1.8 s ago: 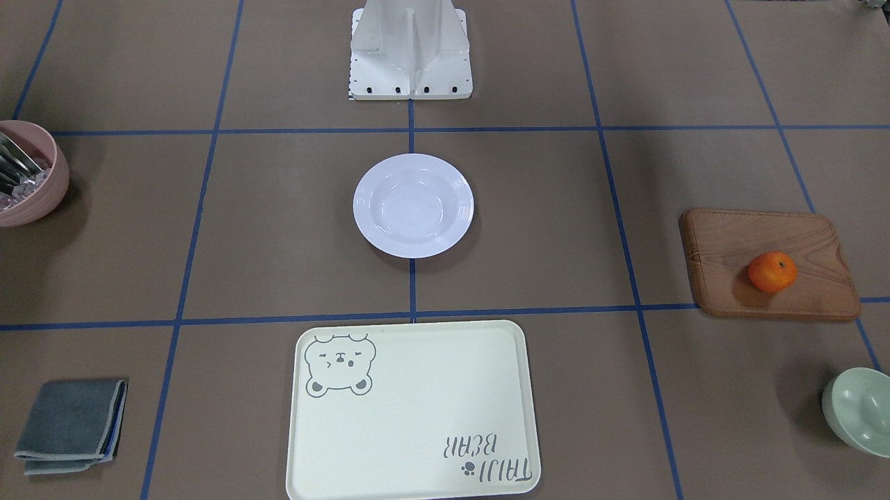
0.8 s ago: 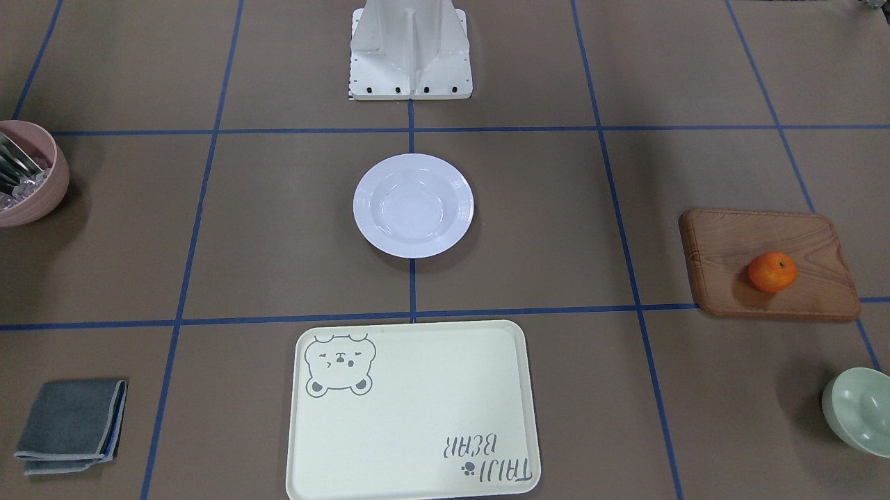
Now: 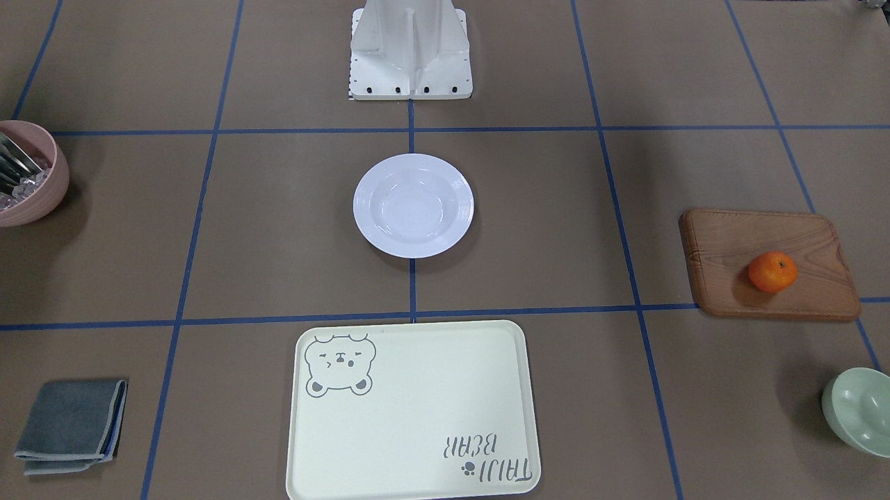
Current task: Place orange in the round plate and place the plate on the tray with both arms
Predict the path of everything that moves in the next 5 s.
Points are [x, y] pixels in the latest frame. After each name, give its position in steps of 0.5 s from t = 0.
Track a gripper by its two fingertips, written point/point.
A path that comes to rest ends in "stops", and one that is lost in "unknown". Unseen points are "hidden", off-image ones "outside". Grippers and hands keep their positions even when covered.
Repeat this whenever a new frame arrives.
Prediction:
orange: [772, 272] [772, 272] [772, 272] [772, 272] [772, 272] [772, 272] [772, 272] [772, 272] [772, 272] [772, 272] [725, 264]
robot's left gripper: outside outside/[885, 200] outside/[884, 198] outside/[883, 200] [880, 229]/[828, 222] [830, 249]/[781, 246] [816, 267]/[768, 264] [801, 272]/[754, 269] [799, 273]/[752, 270] [788, 272]/[743, 269] [779, 274]/[742, 272]

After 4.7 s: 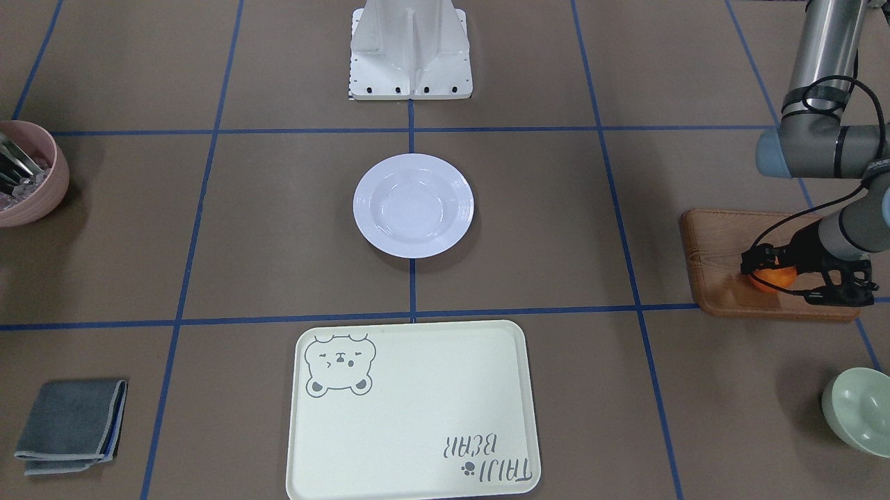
orange: [772, 272] [701, 259] [631, 246] [543, 232] [466, 220] [437, 214] [428, 211] [419, 208] stops
robot's left gripper: [785, 272]/[743, 269] [772, 277]/[735, 277] [676, 256]/[642, 261] [550, 220]/[515, 228] [474, 215]/[439, 225] [449, 202]/[414, 212] [438, 196]/[404, 205] [433, 196]/[399, 205] [432, 197]/[398, 206] [435, 195]/[395, 206] [439, 187]/[394, 198]

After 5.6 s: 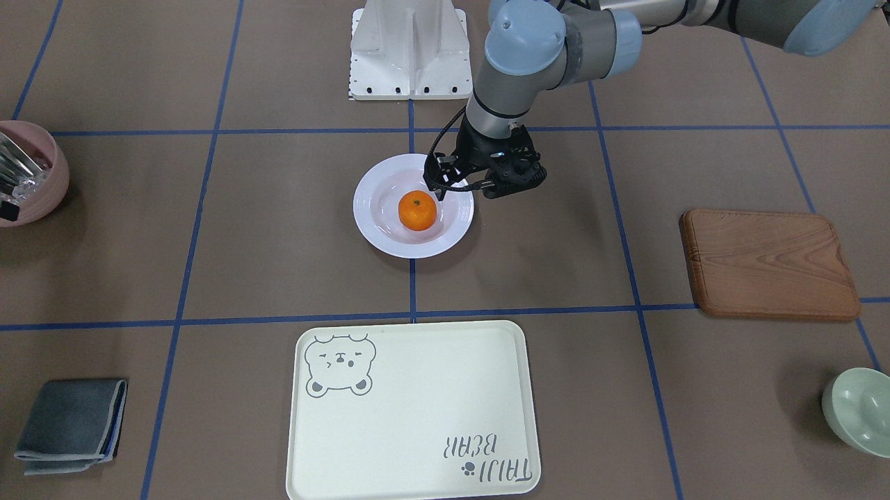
orange: [417, 210] [417, 210] [417, 210] [417, 210] [417, 210] [417, 210] [417, 210] [423, 214] [437, 223] [446, 241] [450, 267]
white round plate: [413, 206] [413, 206] [413, 206] [413, 206] [413, 206] [413, 206] [414, 206] [419, 207] [430, 210] [438, 223] [444, 248]
robot's left gripper: [487, 183]/[441, 194] [515, 198]/[469, 212] [532, 208]/[486, 222] [538, 212]/[492, 227] [544, 214]/[499, 230] stops
robot's right gripper: [10, 213]/outside [151, 225]/[107, 230] [262, 206]/[228, 209] [321, 188]/[295, 192] [349, 179]/[329, 186] [364, 186]/[343, 192] [373, 184]/[352, 190] [384, 186]/[366, 191] [387, 189]/[382, 190] [392, 184]/[391, 184] [391, 185]/[391, 185]

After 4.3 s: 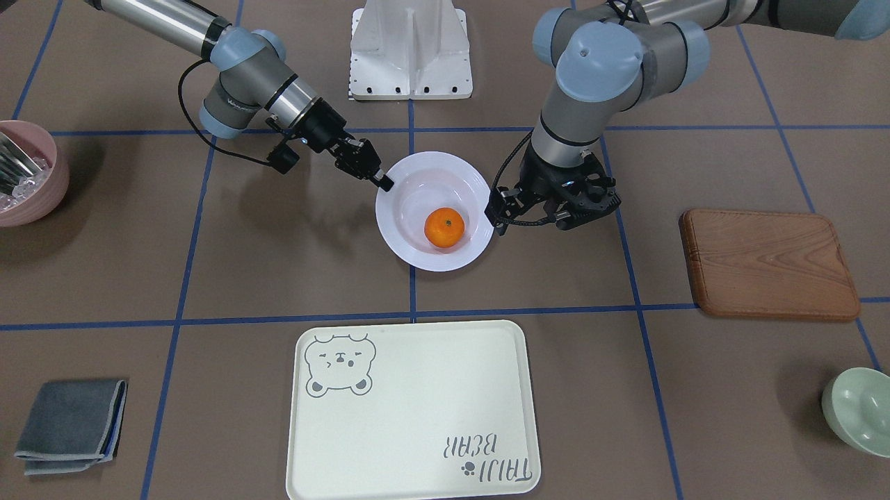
orange: [444, 228] [448, 254] [452, 280] [456, 306] [438, 355] [419, 404] [410, 426] stops
white round plate: [435, 211] [441, 236] [447, 261] [453, 286] [438, 334] [422, 383] [415, 407] stops
robot's left gripper: [546, 213]/[500, 229] [546, 212]/[501, 228] [549, 208]/[503, 223] [577, 176]/[531, 189] [587, 165]/[542, 177] [589, 165]/[543, 177] [588, 166]/[543, 178] [587, 165]/[542, 177] [591, 168]/[545, 181] [617, 186]/[568, 194] [688, 206]/[633, 209]
robot's right gripper: [389, 187]/[388, 187] [392, 182]/[392, 182] [392, 192]/[392, 193] [414, 240]/[413, 240] [409, 303]/[409, 303] [400, 343]/[400, 342] [395, 351]/[395, 349] [405, 325]/[402, 313] [388, 280]/[377, 272] [365, 262]/[333, 260] [260, 292]/[215, 294]

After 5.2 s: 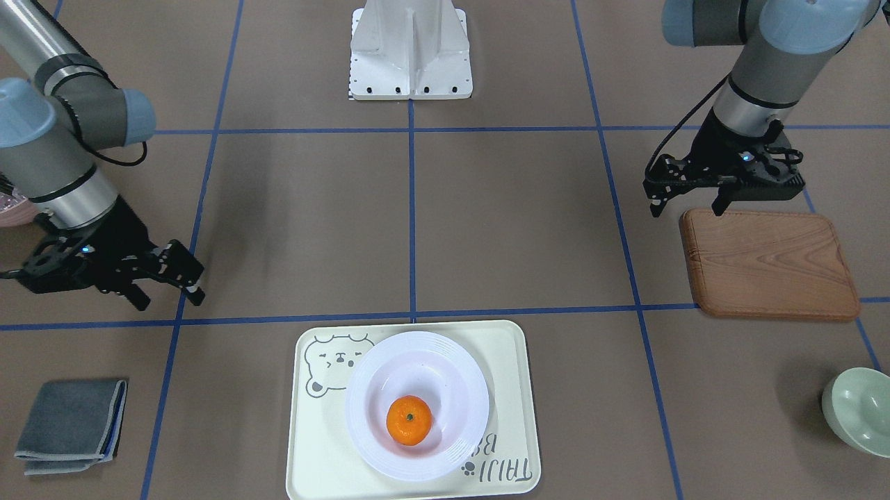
robot's left gripper: [710, 212]/[654, 212] [794, 224]/[733, 216] [880, 233]/[818, 219] outside/[832, 217] outside/[848, 206] outside/[882, 205] outside outside outside stops
robot's right gripper: [206, 301]/[154, 305] [68, 293]/[4, 308] outside outside outside outside outside outside outside outside outside

